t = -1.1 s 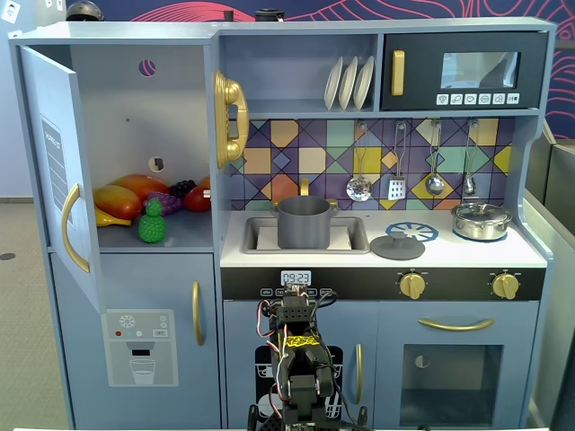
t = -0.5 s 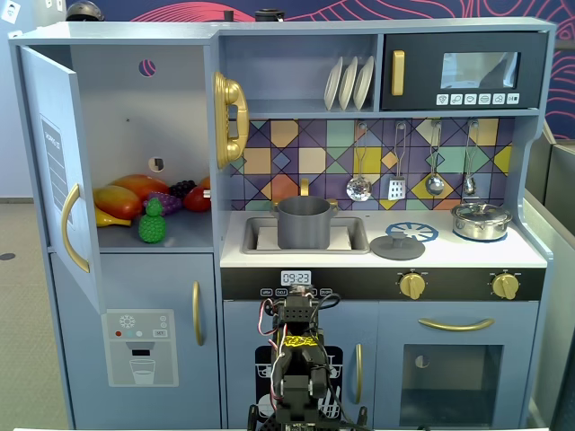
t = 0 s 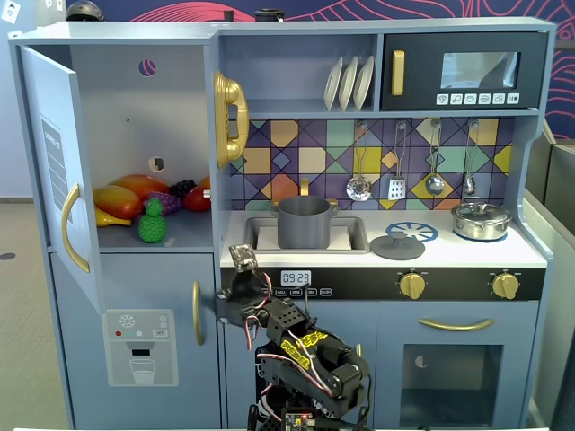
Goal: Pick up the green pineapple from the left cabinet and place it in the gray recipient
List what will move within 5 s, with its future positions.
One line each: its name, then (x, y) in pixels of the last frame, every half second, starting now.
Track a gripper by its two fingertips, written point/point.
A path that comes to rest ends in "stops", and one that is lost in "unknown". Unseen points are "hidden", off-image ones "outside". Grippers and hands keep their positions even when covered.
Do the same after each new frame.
green toy pineapple: (153, 223) (153, 223) (153, 223) (153, 223) (153, 222) (167, 219) (200, 212) (250, 189) hidden hidden hidden
black robot gripper: (200, 299)/(204, 297) (169, 269)/(172, 268) (155, 250)/(158, 249) (143, 237)/(158, 232) (139, 232)/(168, 225) (152, 226)/(177, 219) (179, 217)/(206, 204) (231, 193)/(260, 183) (273, 184)/(301, 181) (282, 193)/(318, 194) (290, 232)/(311, 233)

